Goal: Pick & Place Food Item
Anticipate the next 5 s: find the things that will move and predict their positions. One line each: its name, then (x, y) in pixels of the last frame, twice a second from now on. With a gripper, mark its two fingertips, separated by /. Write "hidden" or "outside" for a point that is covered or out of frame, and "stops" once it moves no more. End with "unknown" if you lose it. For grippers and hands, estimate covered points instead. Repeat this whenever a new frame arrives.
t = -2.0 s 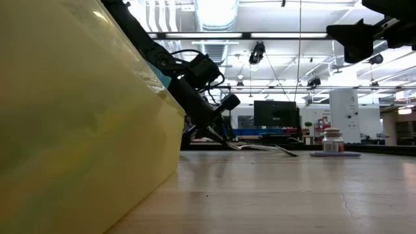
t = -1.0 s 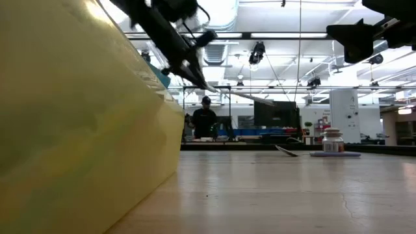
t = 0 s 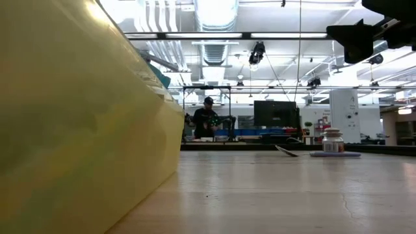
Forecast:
robot's left gripper: (85, 25)/(85, 24) (12, 26)/(13, 26) outside outside outside outside outside outside outside outside outside

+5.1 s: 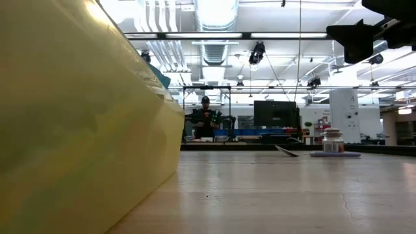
robot's left gripper: outside outside (5, 50)/(23, 35) (42, 37)/(56, 24) (91, 41)/(103, 32) (145, 43)/(153, 38) (186, 49)/(191, 43) (215, 79)/(226, 71) (254, 105)/(268, 91) (276, 130)/(290, 119) (266, 140)/(281, 131)

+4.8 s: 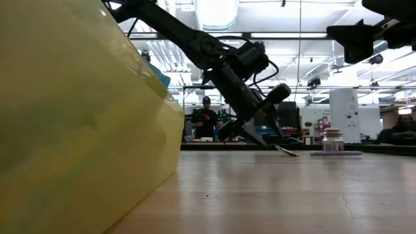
purple-handled spoon: (320, 153) (320, 153) (322, 154) (325, 154) (326, 154) (312, 149) (273, 122) (226, 90) (179, 58) hidden hidden
robot's left gripper: (268, 140)/(282, 131) (268, 140)/(282, 131) (276, 149)/(290, 139) (281, 147)/(284, 145) (283, 146)/(283, 146) (274, 132)/(274, 132) (241, 99)/(241, 98) (200, 63)/(200, 63) (145, 30)/(145, 30) (97, 29)/(98, 29) (40, 35)/(41, 35)

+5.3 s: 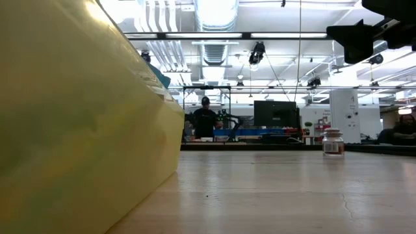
robot's left gripper: (27, 35)/(27, 35) (22, 60)/(22, 60) (26, 79)/(26, 79) (25, 85)/(32, 83) (16, 88)/(42, 79) (12, 89)/(45, 78) (28, 76)/(56, 62) (61, 66)/(83, 50) (103, 54)/(117, 42) (111, 53)/(118, 43) (125, 41)/(126, 38)

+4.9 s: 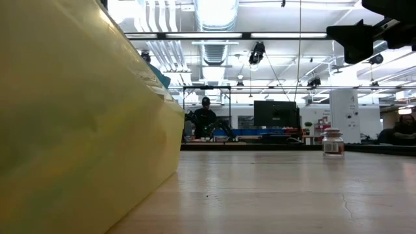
robot's left gripper: (124, 42)/(126, 37) (146, 30)/(148, 27) (134, 33)/(134, 26) (117, 47)/(119, 38) (55, 75)/(63, 71) (78, 74)/(86, 72) (89, 63)/(93, 52) (96, 38)/(91, 21) (99, 39)/(87, 25) (102, 48)/(90, 37) (102, 49)/(90, 38)

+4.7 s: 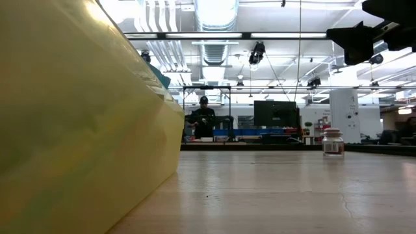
robot's right gripper: (360, 8)/(327, 34) (360, 8)/(327, 34) (360, 8)/(327, 34) (360, 8)/(327, 34) (360, 8)/(327, 34) (360, 2)/(328, 38) outside/(323, 26) (322, 17)/(319, 44) (329, 42)/(345, 60) (332, 91)/(357, 94) (318, 114)/(342, 115)

